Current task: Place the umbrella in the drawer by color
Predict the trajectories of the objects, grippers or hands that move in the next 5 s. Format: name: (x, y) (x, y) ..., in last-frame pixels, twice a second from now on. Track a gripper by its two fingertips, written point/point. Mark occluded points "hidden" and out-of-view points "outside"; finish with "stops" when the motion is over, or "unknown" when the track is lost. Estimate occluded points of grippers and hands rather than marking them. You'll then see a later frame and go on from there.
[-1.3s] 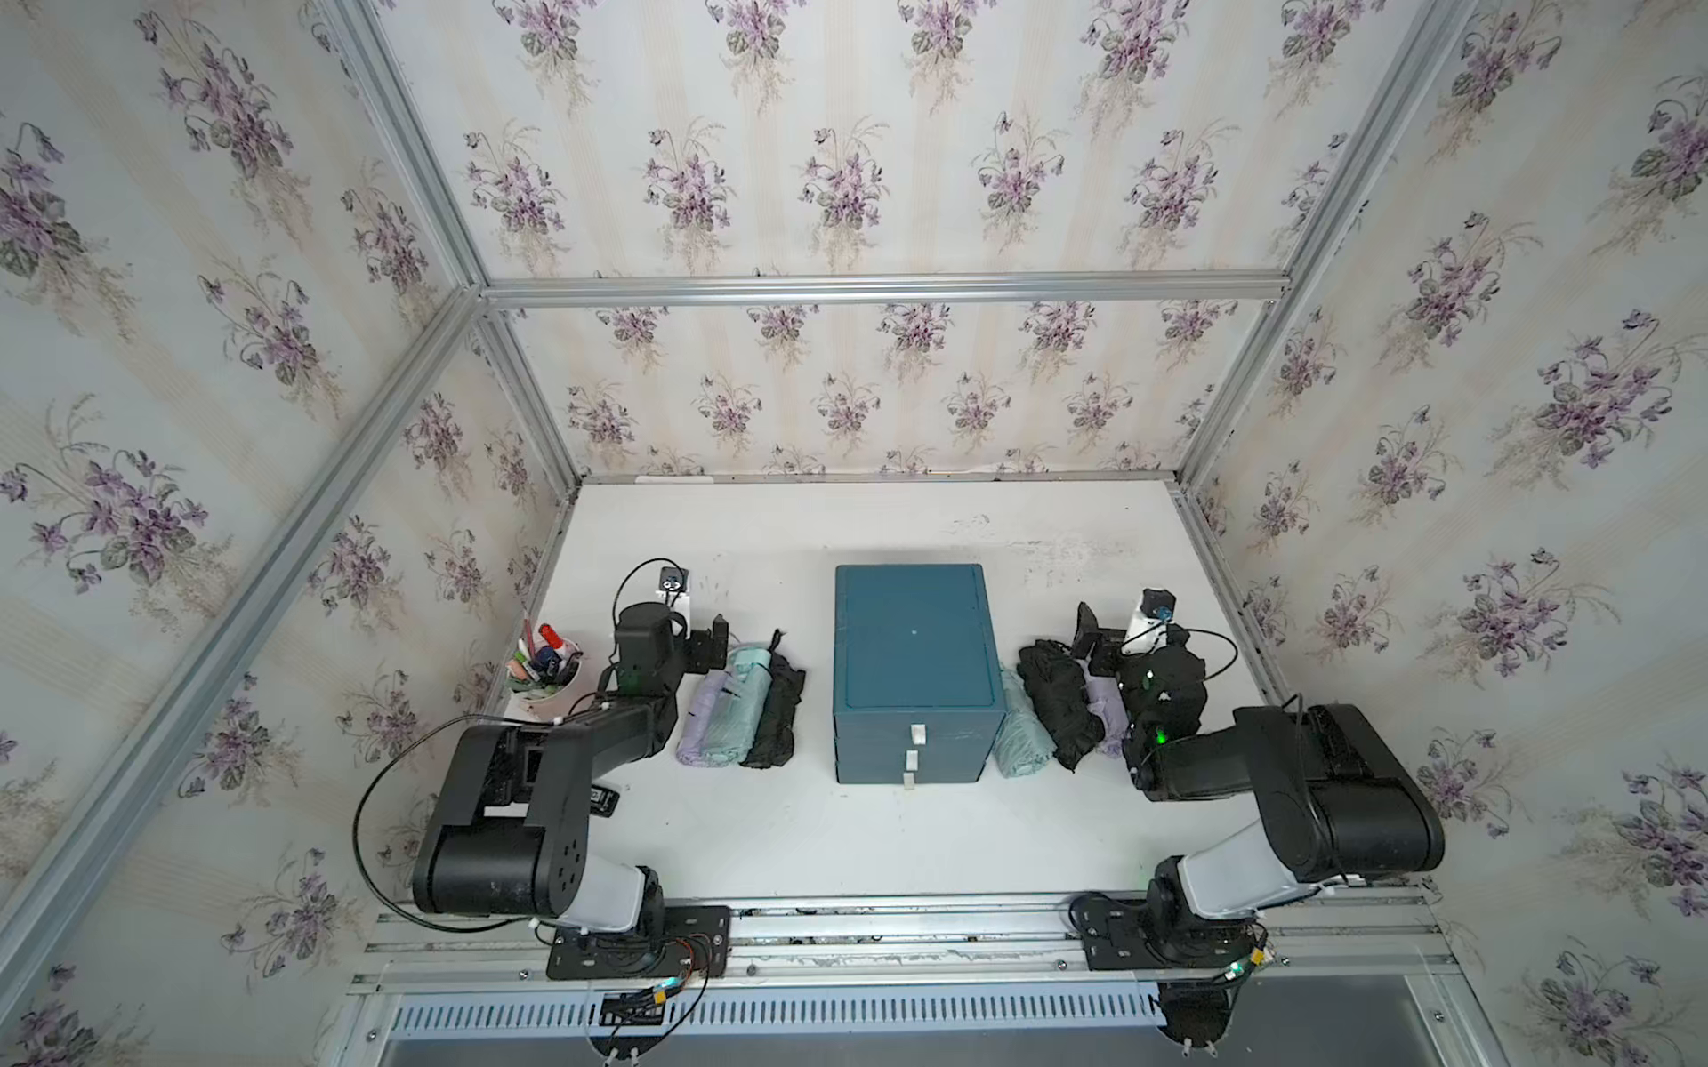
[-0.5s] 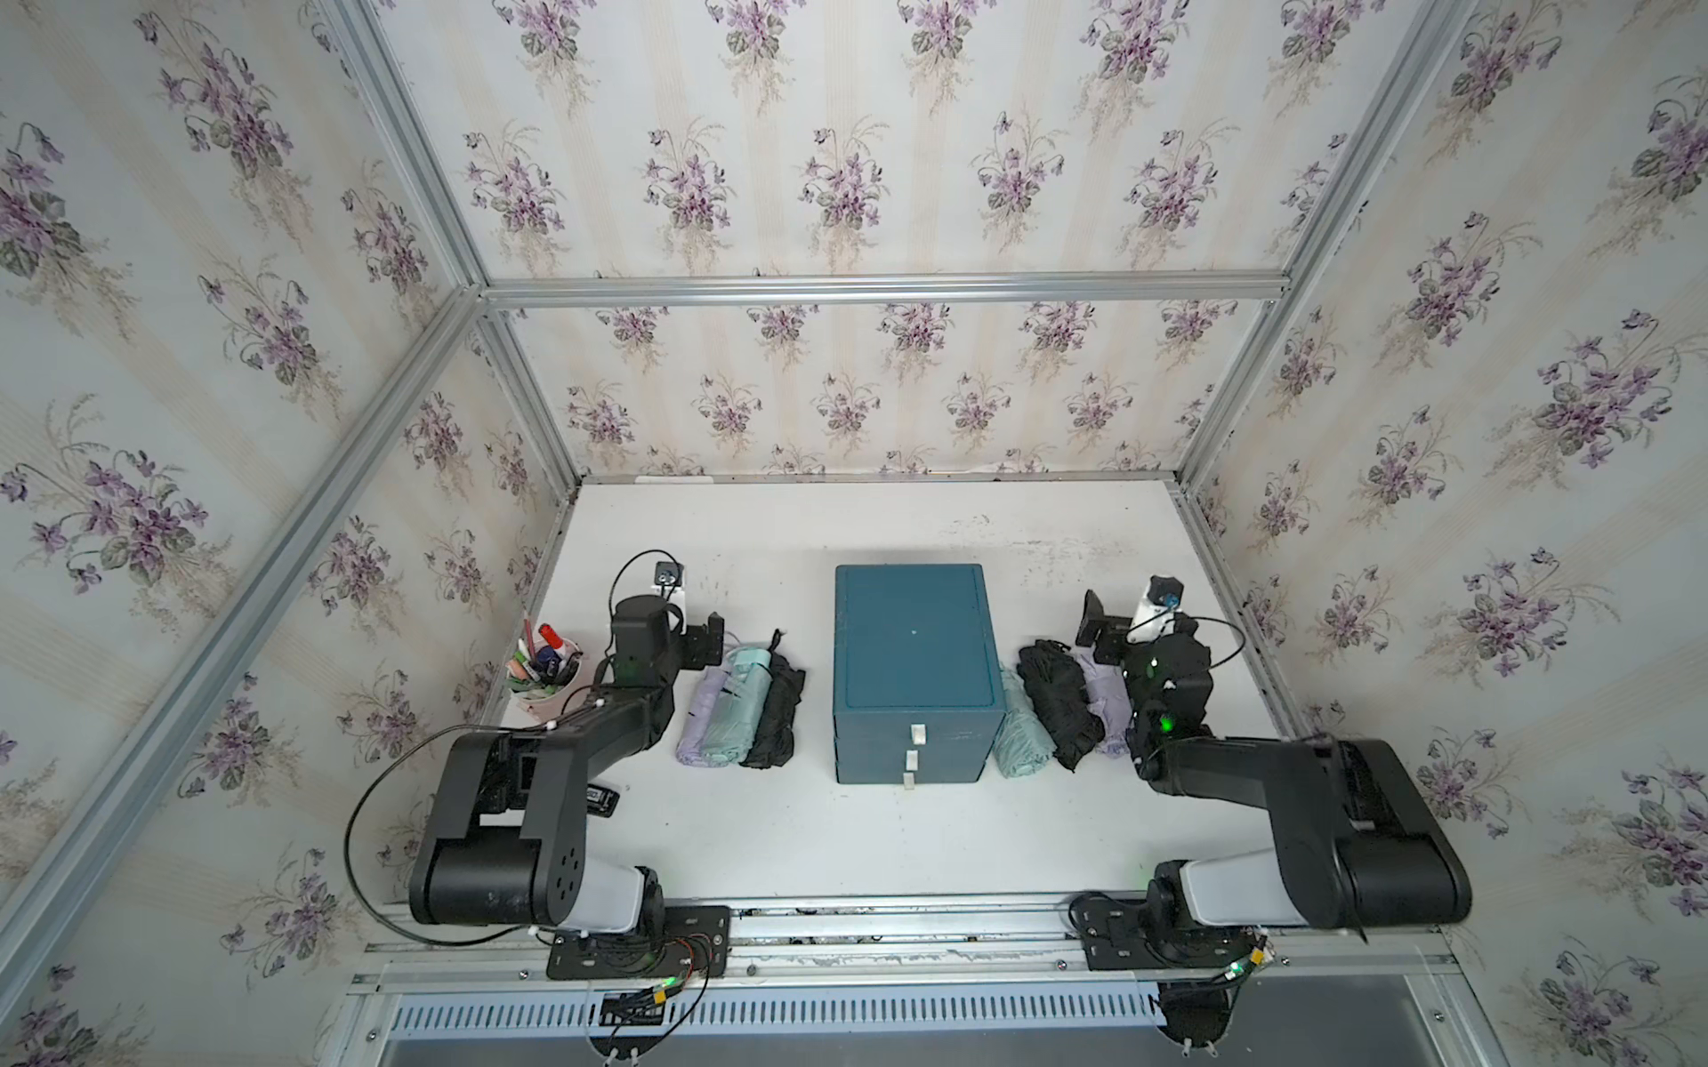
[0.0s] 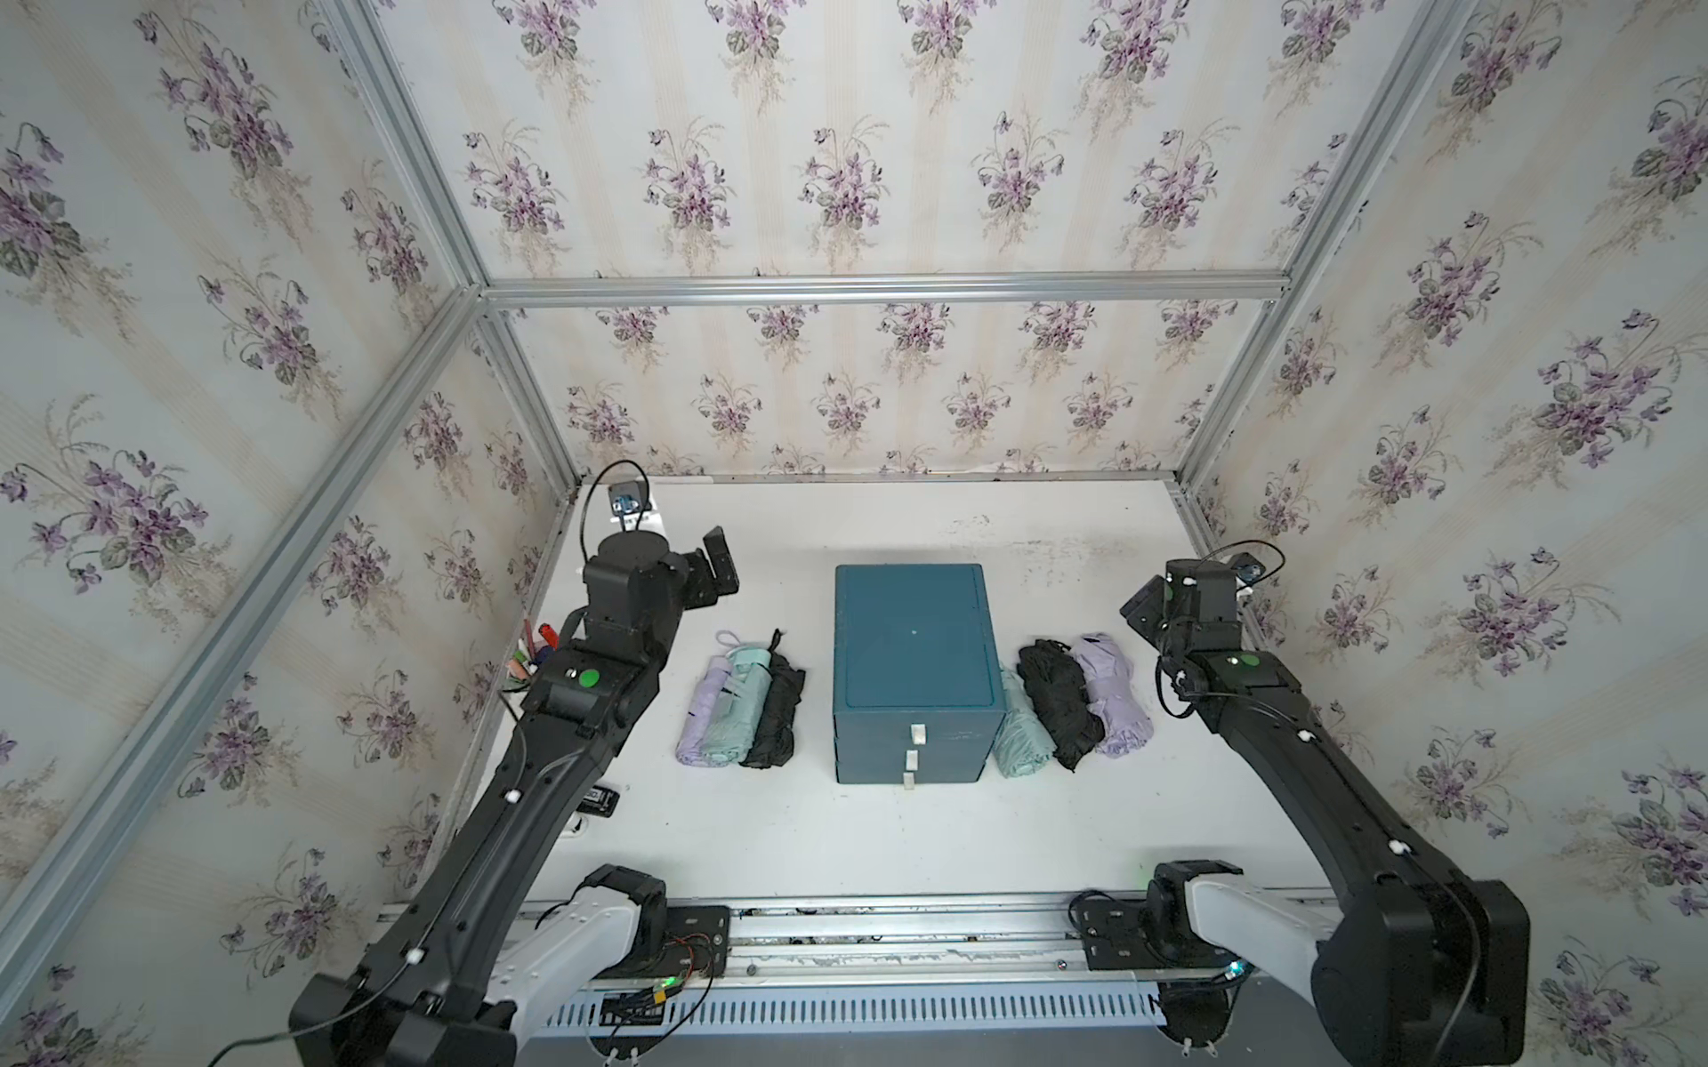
teal drawer cabinet: (915, 670) (915, 670) (915, 670) (915, 668) (912, 654) (909, 632) (912, 621) (920, 616) (915, 616) stops
teal drawer: (915, 659) (915, 659) (915, 659) (915, 658) (912, 641) (909, 617) (913, 622) (923, 658) (922, 699) (915, 715) (915, 714)
robot's left gripper: (649, 550)/(725, 537) (761, 682)/(831, 689) (810, 693)/(865, 699) (814, 676)/(865, 681) (814, 654)/(863, 660) (830, 618)/(868, 621) (836, 605)/(861, 605) (842, 592)/(859, 590) (840, 591)/(851, 588) (818, 597)/(828, 594) (824, 595)/(833, 592)
robot's right gripper: (1145, 591)/(1188, 628) (1028, 627)/(1087, 640) (904, 772)/(978, 755) (909, 740)/(946, 736) (911, 711)/(916, 710) (909, 682)/(913, 682) (909, 677)/(913, 677) (923, 738)/(927, 737) (932, 784)/(936, 783) stops

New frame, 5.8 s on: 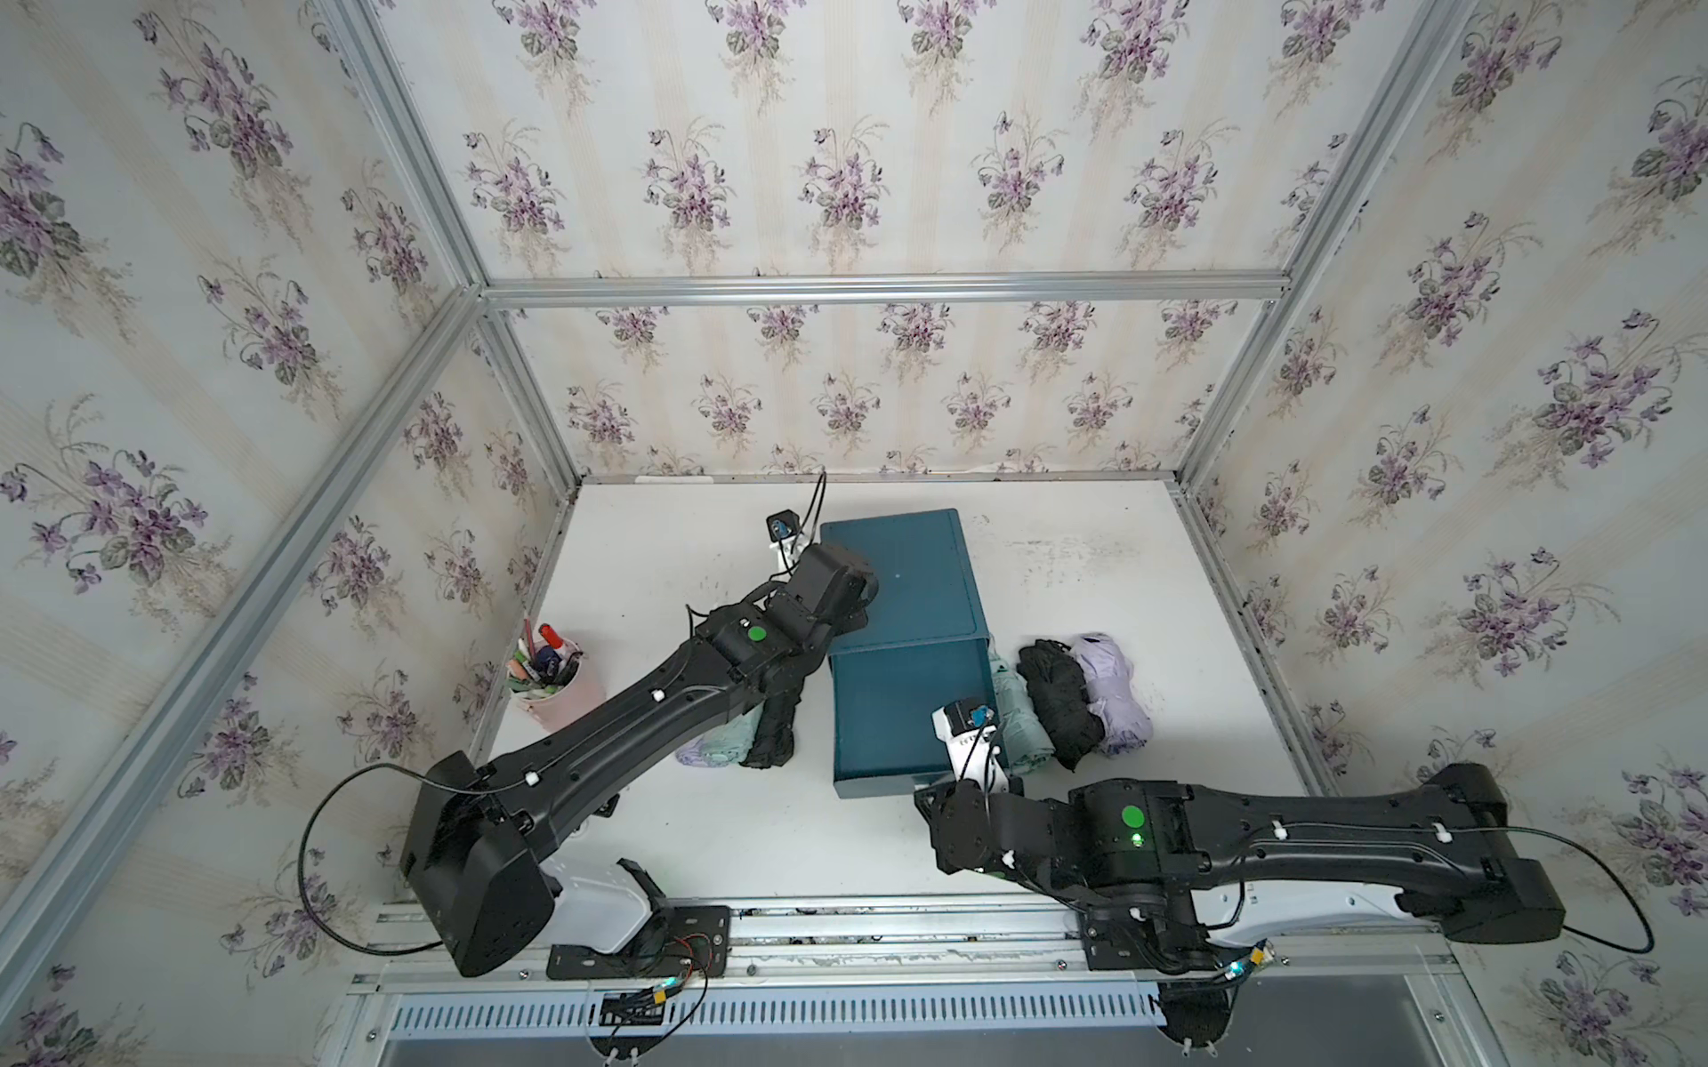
black folded umbrella: (1059, 702) (1059, 702) (1059, 702) (1059, 702) (1059, 702) (1059, 700) (1058, 696) (1063, 672) (1022, 623) (904, 616) (863, 645)
robot's left gripper: (825, 597)/(834, 594) (826, 593)/(849, 587) (805, 599)/(851, 596) (752, 671)/(811, 674) (745, 698)/(802, 699) (747, 679)/(805, 680) (747, 693)/(804, 695) (754, 694)/(811, 695) (753, 661)/(819, 666) (831, 635)/(882, 651) (846, 628)/(879, 641)
robot's right gripper: (917, 798)/(930, 793) (916, 785)/(965, 771) (1001, 657)/(1049, 663) (1029, 714)/(1065, 722) (1007, 724)/(1040, 732) (1046, 705)/(1087, 720) (1051, 715)/(1089, 729) (1065, 714)/(1069, 716) (1081, 598)/(1085, 600) (922, 657)/(924, 655) (887, 687)/(890, 685)

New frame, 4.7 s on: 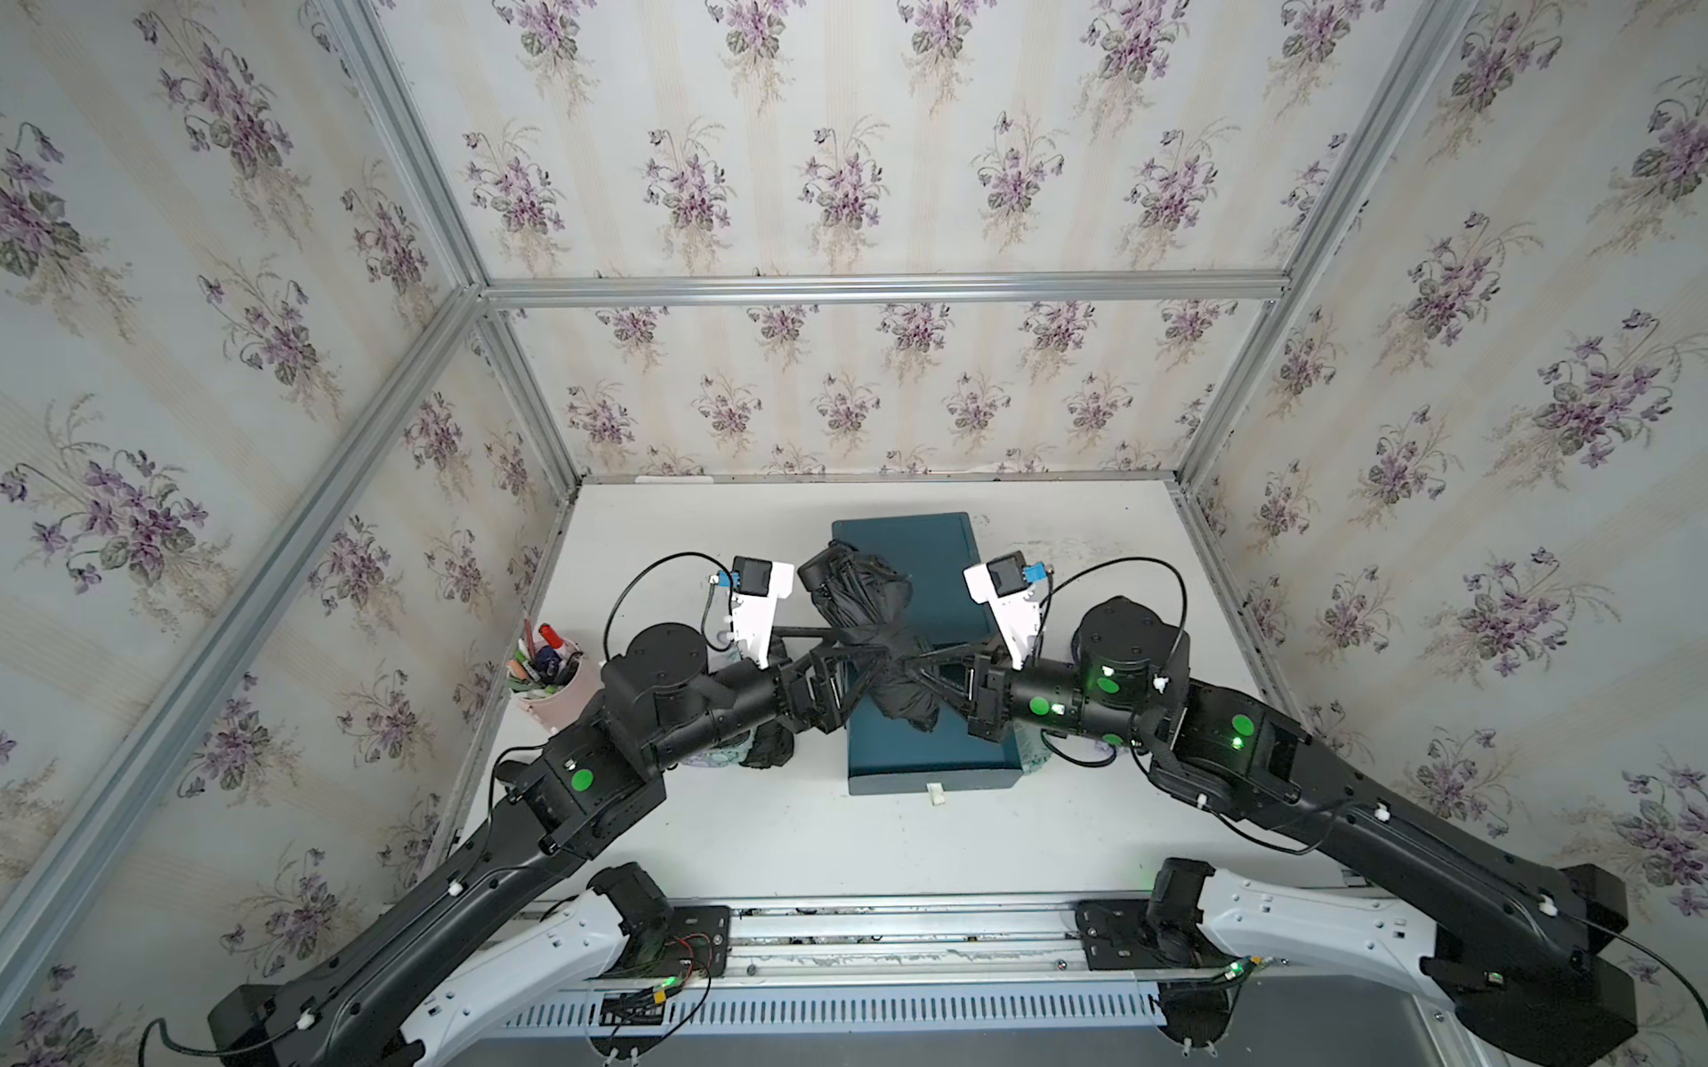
teal drawer: (929, 712) (929, 712) (929, 712) (929, 712) (929, 712) (929, 712) (923, 702) (913, 695) (905, 692) stops
black folded umbrella: (870, 632) (859, 651) (875, 655) (881, 661) (900, 658) (922, 698) (910, 706) (901, 704) (898, 690) (897, 671) (895, 668)
robot's left gripper: (836, 632)/(884, 651) (859, 629)/(874, 634) (881, 624)/(884, 623) (890, 637)/(889, 639) (823, 608)/(863, 612) (775, 605)/(842, 602) (812, 614)/(866, 616) (819, 627)/(867, 632) (821, 619)/(870, 624) (809, 596)/(870, 597) (835, 592)/(880, 589)
robot's right gripper: (905, 668)/(908, 666) (888, 686)/(891, 684) (906, 714)/(937, 684) (909, 722)/(922, 702) (932, 700)/(935, 698) (957, 749)/(962, 749) (939, 745)/(945, 748) (923, 735)/(928, 739) (899, 722)/(904, 726) (911, 699)/(916, 703) (906, 700)/(911, 704)

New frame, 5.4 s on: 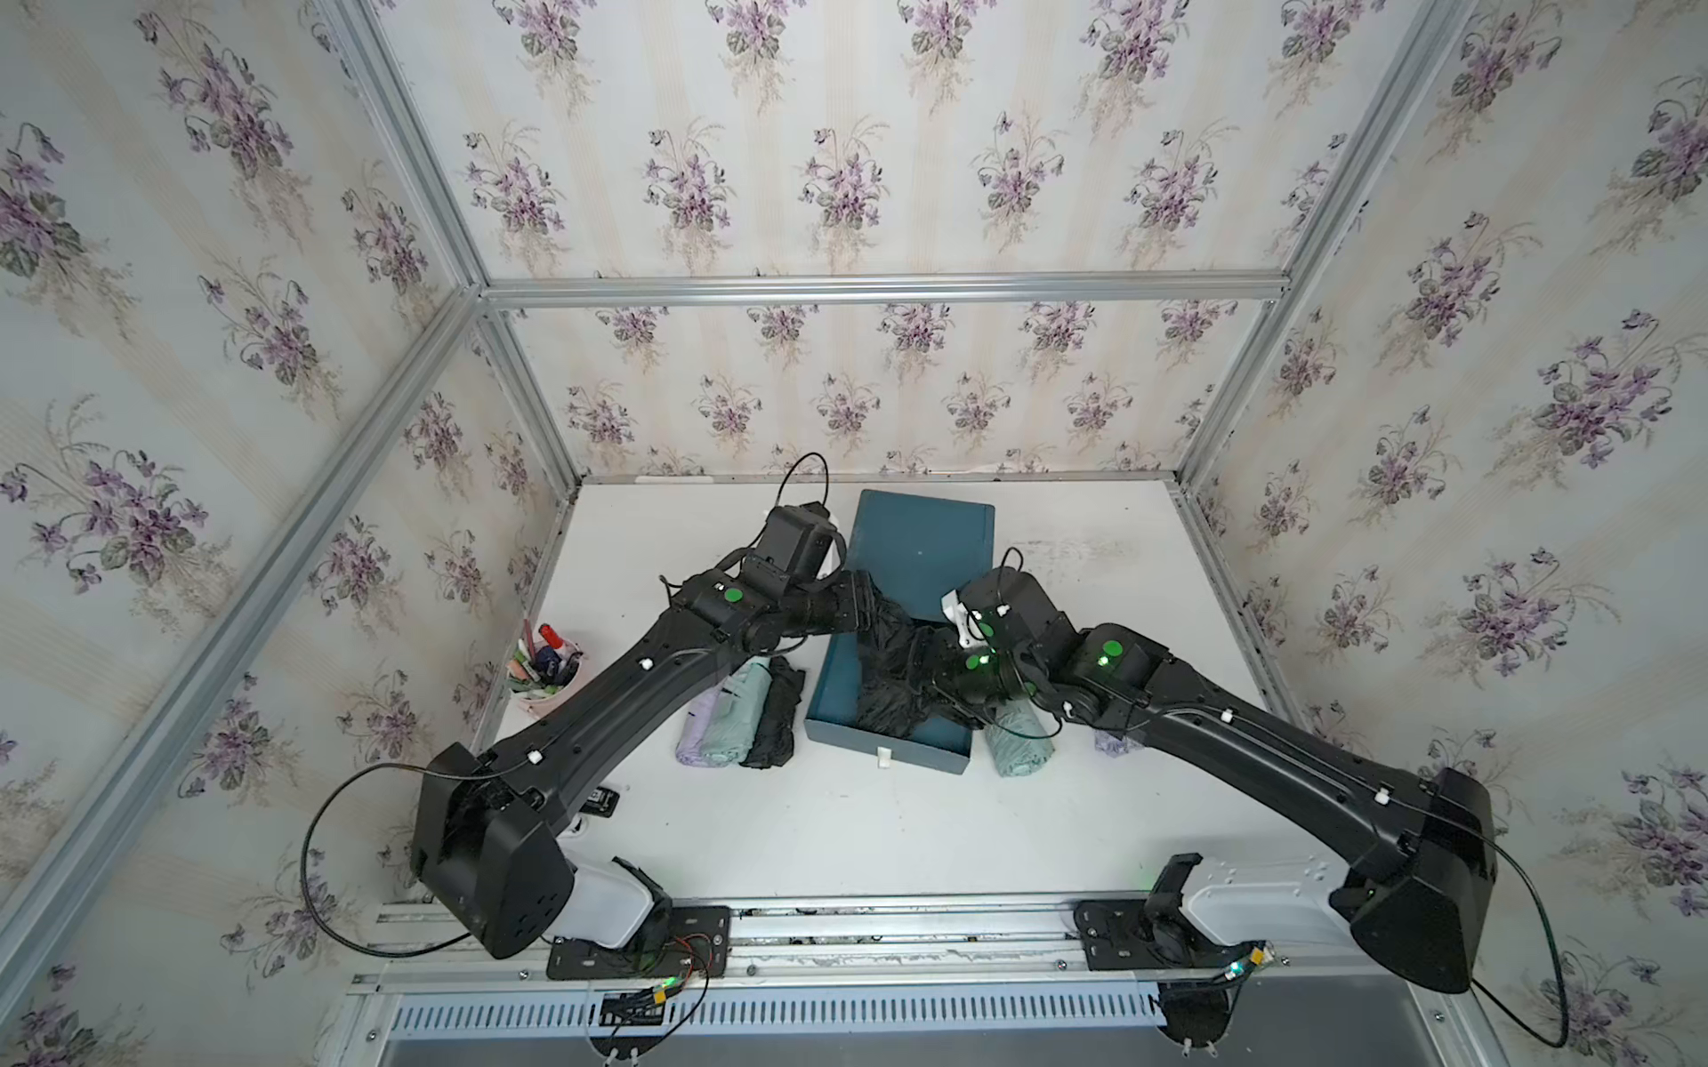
robot's right gripper: (879, 673)/(919, 699) (887, 651)/(929, 664) (896, 663)/(900, 664) (882, 635)/(920, 651) (887, 648)/(889, 648) (891, 646)/(894, 647) (885, 640)/(920, 647) (879, 632)/(880, 632) (894, 645)/(897, 646) (895, 644)/(897, 646) (917, 665)/(919, 667)

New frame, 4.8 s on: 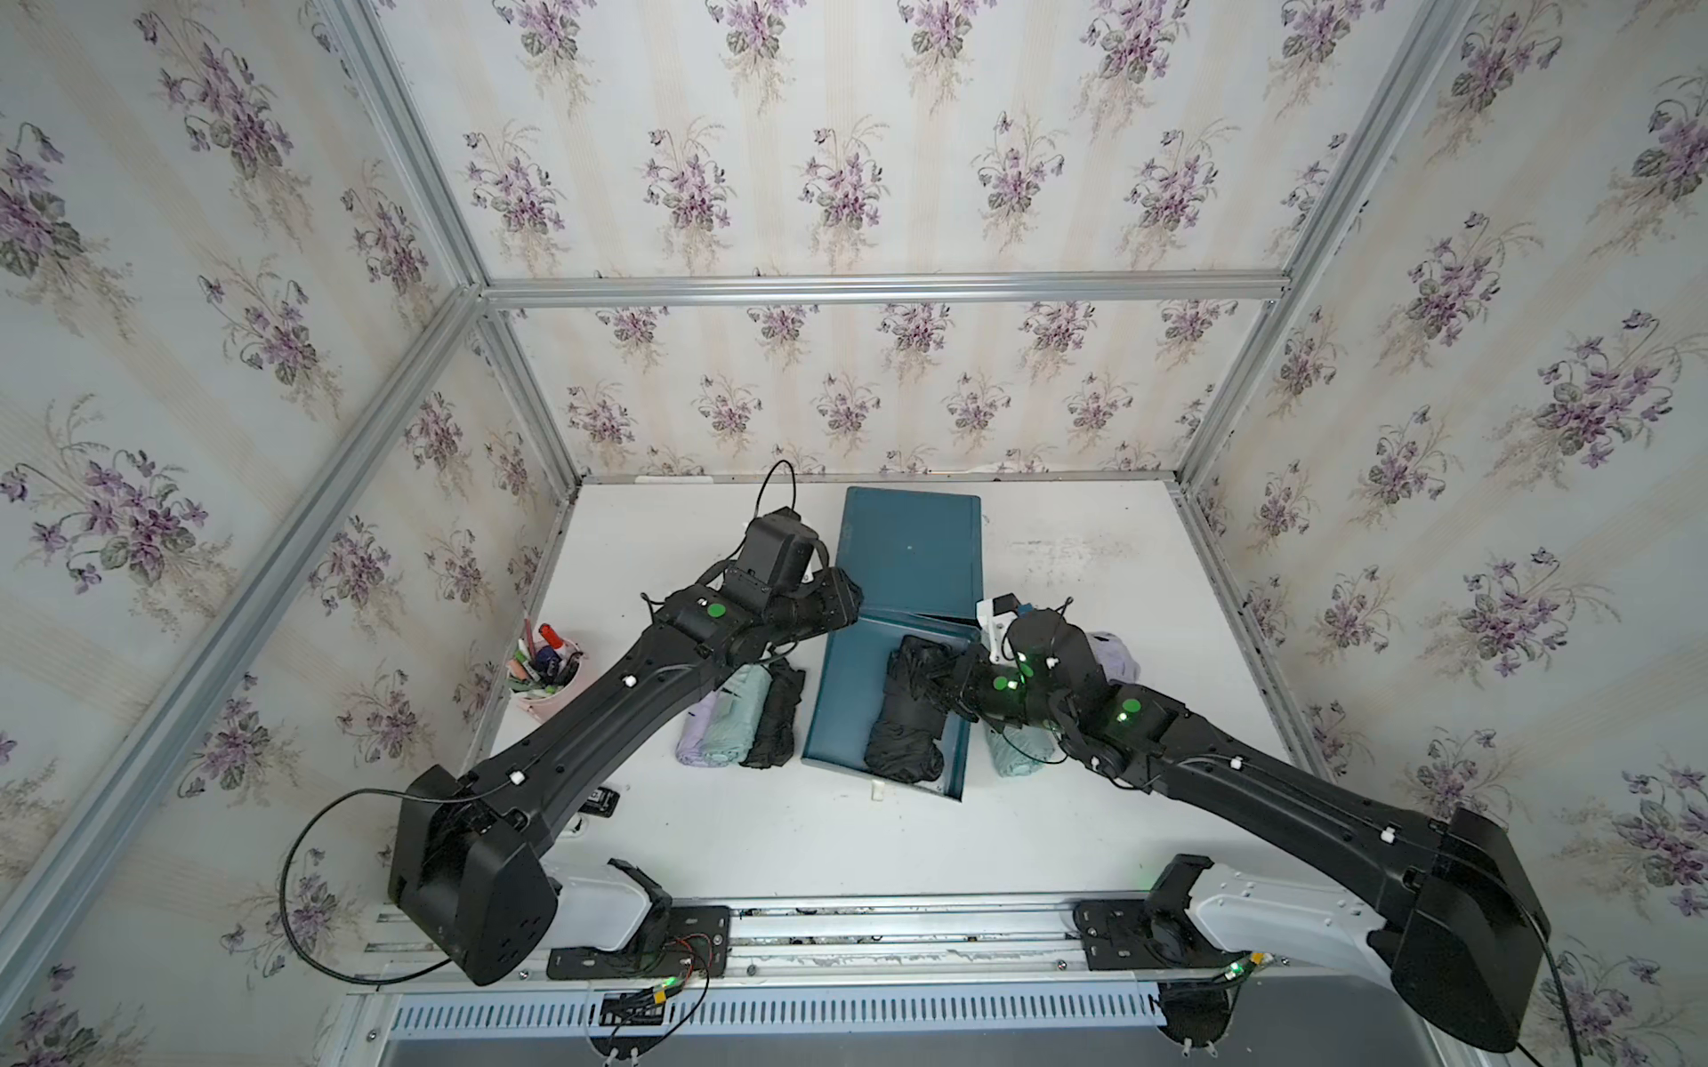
teal drawer: (891, 707) (897, 683) (921, 678) (923, 678) (923, 678) (915, 651) stops
black folded umbrella: (913, 710) (897, 675) (926, 672) (934, 675) (934, 675) (923, 646) (922, 646) (918, 648) (875, 646) stops
robot's left gripper: (831, 605)/(860, 595) (828, 598)/(857, 588) (836, 598)/(863, 588) (838, 593)/(865, 583) (838, 590)/(864, 582) (838, 587)/(862, 582) (839, 590)/(862, 584) (839, 590)/(863, 584) (837, 593)/(863, 587) (735, 619)/(787, 604) (737, 761)/(758, 757)
robot's right gripper: (917, 678)/(919, 680) (894, 629)/(897, 631) (892, 619)/(942, 636) (964, 639)/(1013, 647) (993, 662)/(995, 662) (985, 633)/(988, 633) (928, 621)/(974, 620) (899, 634)/(960, 639) (846, 626)/(897, 634) (867, 622)/(925, 622) (893, 705)/(939, 698)

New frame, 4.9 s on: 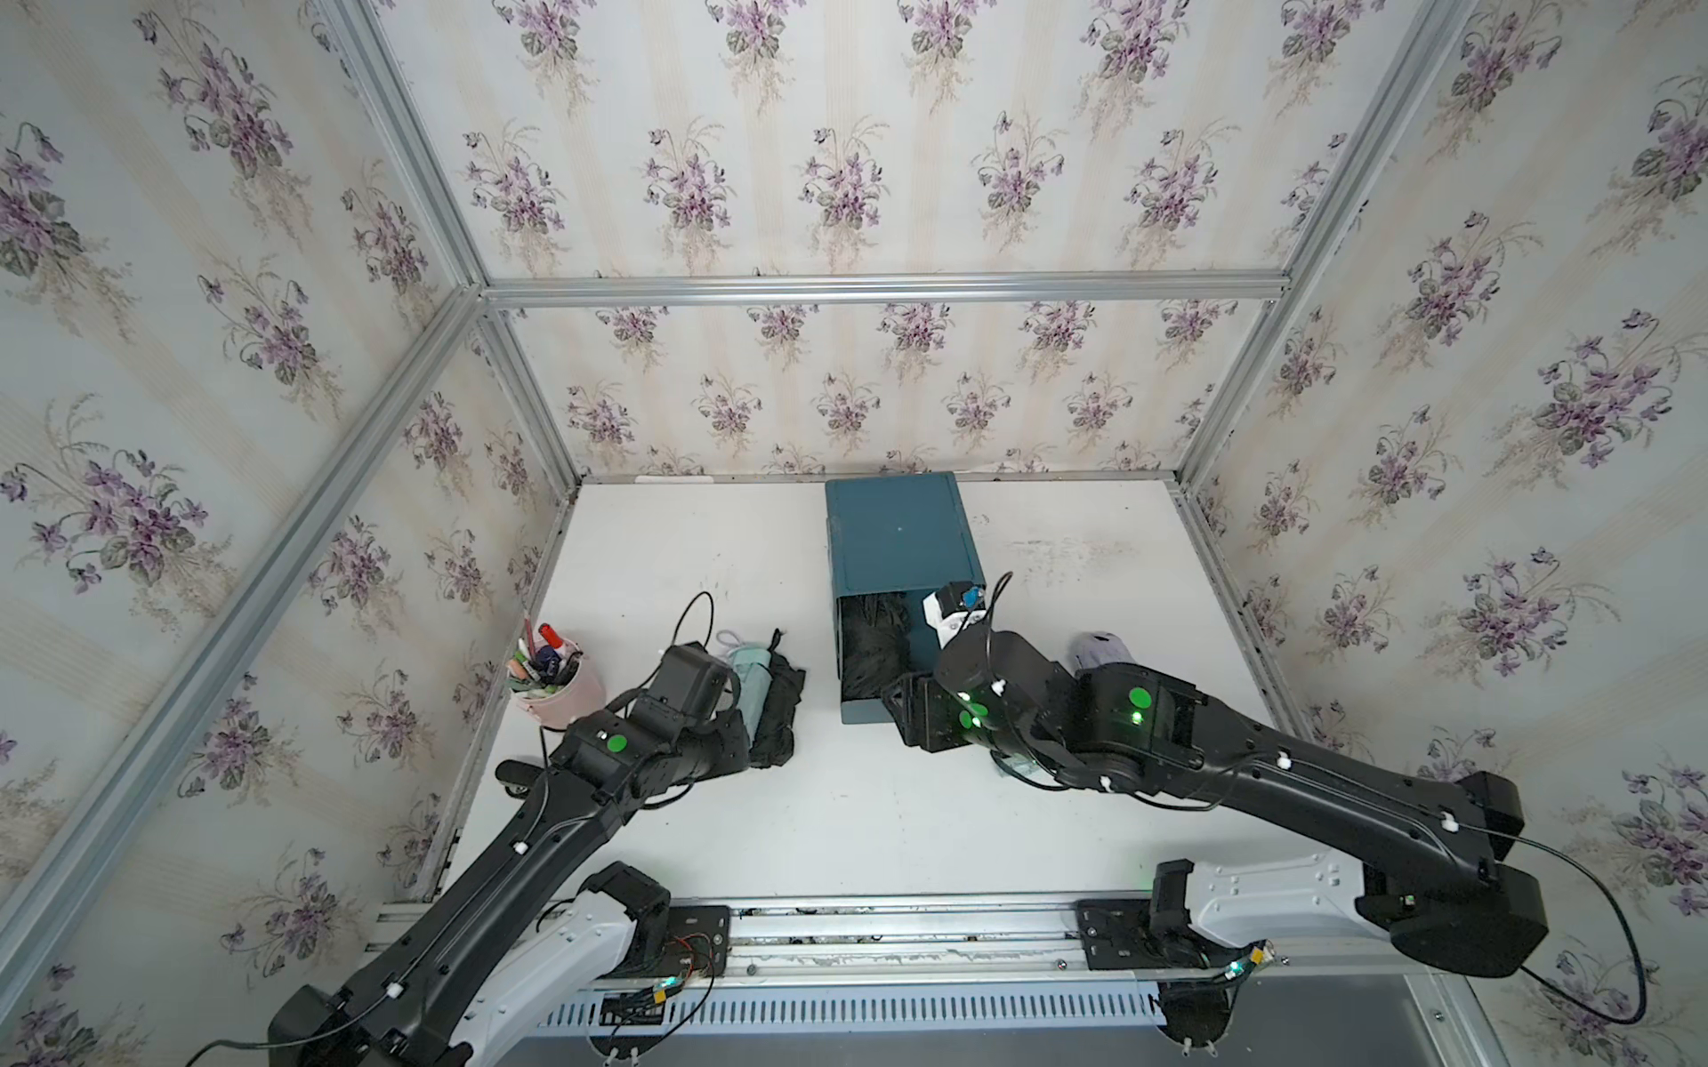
black folded umbrella with strap: (774, 710) (774, 710) (755, 710) (729, 673) (756, 643) (773, 629) (787, 636) (877, 619) (937, 648) (950, 640) (950, 622)
robot's left gripper: (721, 747)/(748, 740) (758, 730)/(790, 725) (738, 733)/(774, 732) (752, 706)/(765, 703) (788, 670)/(791, 664) (800, 652)/(796, 649) (807, 663)/(802, 658) (747, 638)/(793, 624) (782, 595)/(847, 589) (818, 580)/(863, 579) (836, 574)/(865, 577)
robot's right gripper: (885, 695)/(932, 687) (908, 719)/(952, 714) (901, 713)/(945, 708) (890, 701)/(934, 695) (822, 664)/(864, 652) (804, 675)/(831, 663) (820, 674)/(823, 673) (929, 654)/(932, 654) (990, 667)/(995, 670) (967, 653)/(971, 656) (963, 633)/(967, 637)

